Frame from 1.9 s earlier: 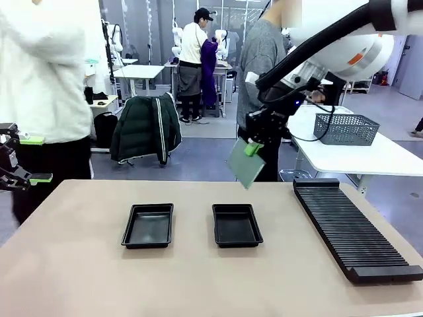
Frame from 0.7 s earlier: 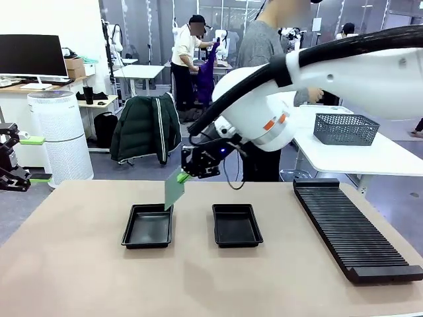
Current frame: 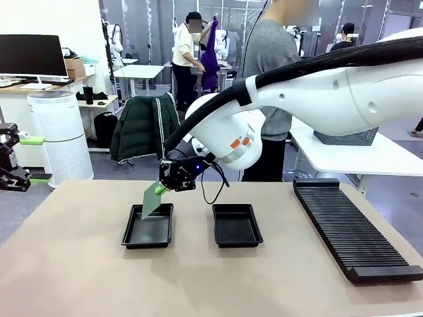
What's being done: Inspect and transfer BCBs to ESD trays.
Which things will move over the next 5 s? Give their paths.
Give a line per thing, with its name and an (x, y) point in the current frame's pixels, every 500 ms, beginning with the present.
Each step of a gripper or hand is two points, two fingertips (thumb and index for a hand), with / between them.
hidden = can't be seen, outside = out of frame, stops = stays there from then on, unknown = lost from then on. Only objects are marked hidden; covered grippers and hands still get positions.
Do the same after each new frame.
green circuit board: (151, 199) (148, 208) (146, 213) (145, 216) (145, 217) (144, 219) (143, 222) (145, 223) (151, 224) (153, 225) (153, 226)
hand on the left: outside outside outside outside outside outside (328, 77)/(338, 77) (325, 76)/(334, 74) (320, 78)/(328, 78) outside outside
robot's right gripper: (158, 191)/(158, 191) (155, 201)/(154, 201) (152, 206)/(152, 206) (150, 210)/(150, 210) (150, 210)/(150, 210) (150, 210)/(150, 210) (150, 212)/(150, 212) (152, 217)/(148, 213) (162, 220)/(146, 209) (170, 217)/(147, 206) (171, 211)/(145, 202)

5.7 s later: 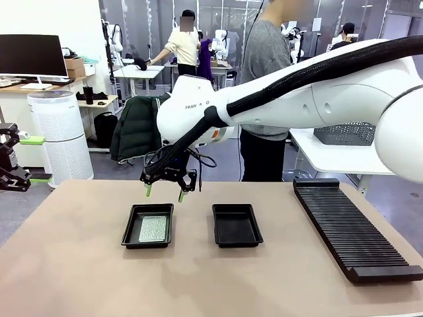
robot's left gripper: (44, 143)/(51, 176) (44, 143)/(51, 176) (44, 143)/(51, 176) (44, 143)/(51, 176) (47, 143)/(51, 175) (68, 144)/(58, 174) (97, 158)/(75, 180) (122, 171)/(93, 186) (133, 186)/(102, 196) (141, 195)/(110, 202) (143, 210)/(113, 215)
robot's right gripper: (179, 199)/(149, 193) (179, 198)/(150, 192) (179, 198)/(150, 192) (179, 198)/(150, 192) (178, 196)/(149, 189) (184, 191)/(156, 178) (195, 191)/(169, 174) (205, 192)/(183, 174) (213, 195)/(191, 178) stops

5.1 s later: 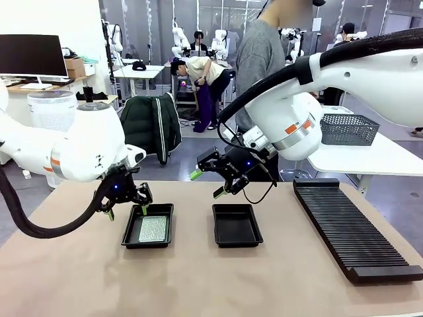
green circuit board: (153, 228) (153, 228) (153, 228) (153, 228) (152, 229) (152, 229) (148, 229) (133, 228) (106, 230) (79, 233) (73, 234)
black plastic tray: (149, 226) (149, 226) (149, 226) (149, 226) (149, 226) (148, 227) (144, 226) (129, 226) (100, 228) (71, 230) (65, 231)
hand on the left: outside outside outside (335, 112)/(337, 117) (343, 122)/(347, 127) (342, 123)/(345, 129) (344, 115)/(347, 120) (336, 90)/(339, 94) (331, 88)/(333, 92) stops
robot's left gripper: (143, 213)/(113, 217) (145, 217)/(116, 219) (141, 220)/(114, 221) (139, 224)/(120, 224) (134, 226)/(125, 226) (130, 225)/(129, 225) (128, 224)/(127, 224) (112, 224)/(111, 224) (81, 225)/(80, 225) (50, 227)/(49, 227) (39, 227)/(38, 227)

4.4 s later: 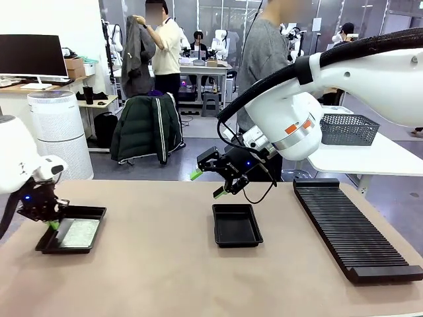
green circuit board: (80, 233) (74, 234) (68, 235) (64, 235) stops
black plastic tray: (73, 230) (66, 231) (60, 231) (56, 232) stops
hand on the left: (334, 88)/(336, 90) (333, 88)/(335, 91) (332, 88)/(334, 91) (332, 89)/(334, 92) (332, 89)/(335, 92) (334, 89)/(337, 92) (335, 89)/(338, 92) (335, 90)/(337, 93) (331, 92)/(333, 96) (327, 94)/(329, 98) (324, 95)/(326, 100)
robot's left gripper: (55, 227)/(54, 227) (39, 228)/(38, 228) (49, 225)/(27, 226) (52, 222)/(22, 224) (49, 214)/(18, 216) (42, 194)/(9, 197) (35, 173)/(1, 175) (37, 166)/(1, 167) stops

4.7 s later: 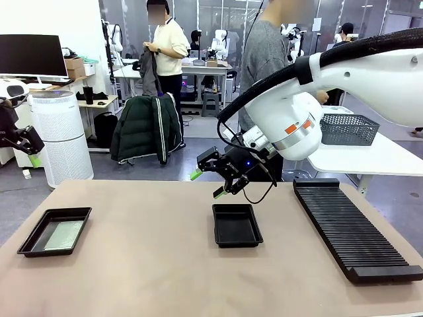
green circuit board: hidden hidden hidden hidden hidden hidden hidden hidden (345, 133) (347, 199) (345, 211)
hand on the left: (325, 94)/(327, 99) (323, 96)/(325, 101) (321, 97)/(322, 101) (321, 95)/(322, 100) (321, 96)/(323, 100) outside outside outside (249, 128)/(247, 135) (240, 130)/(239, 137) (237, 129)/(238, 137)
hand on the right: outside outside outside outside outside outside (315, 97)/(318, 100) (322, 105)/(326, 108) (349, 122)/(354, 127) (350, 187)/(353, 192) (347, 199)/(350, 205)

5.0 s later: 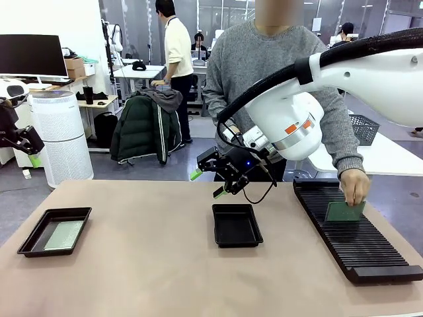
hand on the left: (237, 129)/(238, 137) outside outside outside (274, 157)/(272, 164) (272, 161)/(270, 168) (276, 164)/(274, 170) (281, 166)/(277, 171) (284, 163)/(280, 169) (284, 161)/(280, 166) (287, 158)/(283, 163)
robot's right gripper: (213, 195)/(192, 178) (213, 195)/(192, 178) (213, 195)/(192, 178) (226, 182)/(205, 164) (275, 165)/(253, 154) (317, 150)/(301, 150) (350, 144)/(350, 158) (371, 147)/(387, 165) (382, 149)/(402, 170) stops

